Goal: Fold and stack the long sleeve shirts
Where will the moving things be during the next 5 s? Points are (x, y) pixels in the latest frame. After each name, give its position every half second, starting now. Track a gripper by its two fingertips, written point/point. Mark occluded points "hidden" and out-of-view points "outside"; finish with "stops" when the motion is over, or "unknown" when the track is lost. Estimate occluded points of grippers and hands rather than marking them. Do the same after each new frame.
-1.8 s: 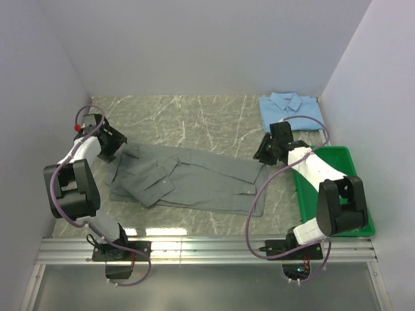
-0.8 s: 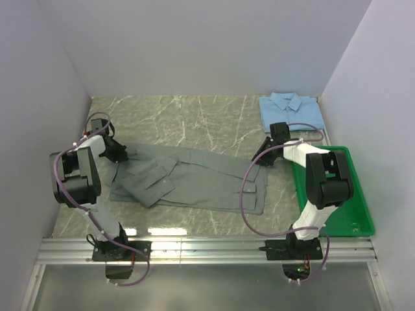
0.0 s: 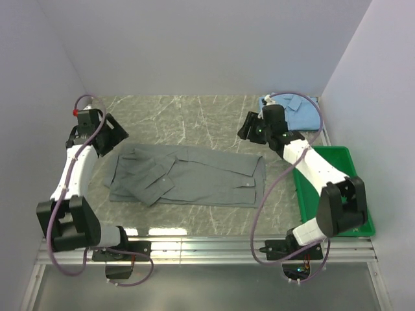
robot's left gripper: (113, 147)/(128, 136) (147, 166)/(164, 164) (150, 168)/(166, 169) (150, 170)/(164, 170) (159, 173)/(160, 173) (165, 158)/(166, 158) (171, 147)/(171, 147) (171, 148)/(172, 148) (151, 133)/(166, 130) (115, 136)/(129, 126) (126, 149)/(138, 139)
robot's right gripper: (239, 134)/(249, 136) (227, 154)/(239, 152) (227, 156)/(238, 154) (225, 160)/(235, 158) (223, 159)/(233, 157) (200, 164)/(208, 160) (179, 165)/(185, 161) (173, 164)/(175, 162) (175, 167)/(175, 167) (173, 196)/(173, 196) (185, 201)/(185, 201)

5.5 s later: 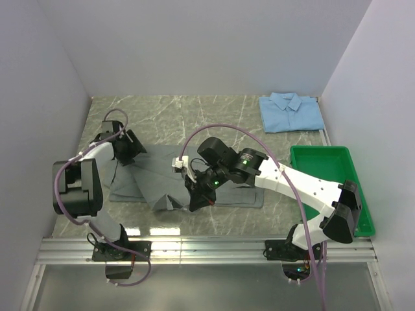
robot's left gripper: (134, 160)/(146, 151) (135, 162)/(147, 153) (150, 151)/(163, 145) (156, 158)/(169, 153) (151, 159)/(165, 154) (142, 150)/(157, 145) (140, 151)/(155, 146) (144, 159)/(159, 155) (152, 161)/(165, 155) (147, 165)/(158, 156) (143, 160)/(153, 149)
robot's right gripper: (190, 210)/(190, 210) (186, 214)/(186, 214) (183, 212)/(183, 212) (195, 177)/(195, 177) (225, 163)/(225, 163) (231, 162)/(231, 162) (240, 163)/(240, 163) (244, 168)/(251, 169) (211, 158)/(216, 159) (174, 178)/(179, 179) (191, 180)/(196, 181)

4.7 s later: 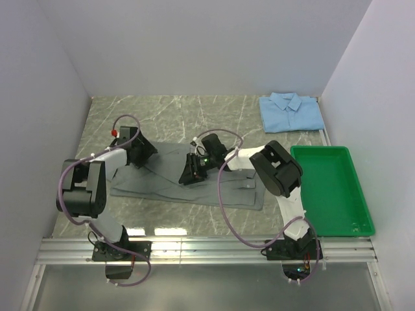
gray long sleeve shirt: (186, 174) (186, 174) (186, 172) (186, 166) (185, 161) (185, 159) (185, 159) (184, 157) stops
robot's left gripper: (146, 162)/(156, 152) (132, 157)/(144, 145) (136, 169)/(147, 159) (142, 146)/(153, 138) (153, 121)/(166, 114) (143, 112)/(158, 101) (153, 146)/(168, 137) (156, 134)/(171, 126) (155, 124)/(171, 116) (138, 171)/(156, 159) (150, 211)/(165, 198)
robot's right gripper: (180, 182)/(184, 184) (206, 171)/(212, 171) (232, 186)/(239, 184) (223, 200)/(229, 196) (190, 212)/(194, 207) (215, 182)/(222, 178) (222, 188)/(229, 185) (208, 200)/(213, 196) (205, 185)/(211, 181) (226, 180)/(239, 180) (218, 195)/(227, 196)

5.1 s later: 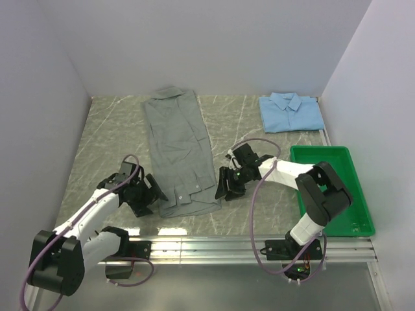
gray long sleeve shirt: (182, 154) (182, 154) (181, 154) (180, 156) (180, 160) (177, 149) (175, 140) (175, 138) stops
robot's left gripper: (152, 212)/(167, 199) (162, 216)/(170, 210) (164, 213)/(164, 213) (161, 214)/(161, 214) (162, 201)/(162, 201) (158, 168)/(158, 168) (153, 149)/(153, 149) (155, 148)/(155, 148) (154, 146)/(154, 145) (149, 139)/(153, 135) (140, 133)/(152, 119)
robot's right gripper: (216, 197)/(225, 199) (213, 202)/(220, 204) (217, 205)/(217, 205) (218, 211)/(218, 211) (217, 200)/(217, 200) (203, 165)/(203, 165) (200, 148)/(200, 148) (199, 146)/(199, 146) (199, 140)/(199, 140) (197, 135)/(201, 134) (196, 125)/(203, 124)

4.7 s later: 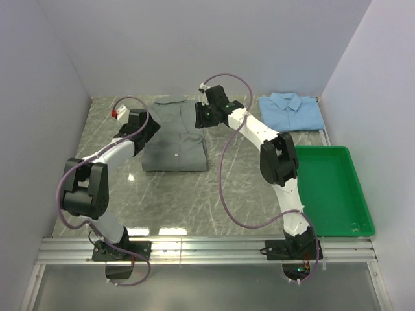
robot's left gripper: (145, 137)/(155, 125) (146, 134)/(158, 120) (155, 164)/(166, 153) (151, 175)/(162, 163) (145, 158)/(157, 147) (142, 165)/(155, 155) (144, 162)/(154, 155) (143, 161)/(153, 156) (143, 157)/(154, 152) (148, 155)/(151, 154) (148, 154)/(148, 154)
robot's right gripper: (196, 127)/(203, 126) (191, 131)/(201, 131) (185, 156)/(194, 160) (189, 165)/(198, 169) (194, 147)/(203, 149) (195, 151)/(203, 151) (195, 156)/(201, 155) (196, 156)/(198, 156) (198, 156)/(198, 156) stops

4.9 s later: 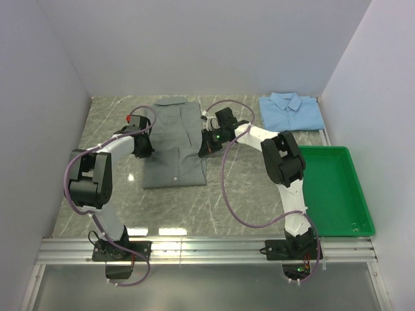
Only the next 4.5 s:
robot's left gripper: (149, 155)/(149, 155) (143, 151)/(143, 151) (147, 146)/(148, 145) (142, 130)/(156, 123) (177, 135)/(184, 133) (180, 144)/(187, 143) (183, 143)/(183, 143) (178, 141)/(178, 141) (182, 144)/(186, 143) (181, 149)/(183, 148)
robot's right gripper: (200, 156)/(200, 156) (201, 144)/(201, 144) (200, 144)/(204, 143) (200, 126)/(211, 124) (208, 150)/(218, 150) (212, 161)/(221, 162) (212, 161)/(221, 161) stops

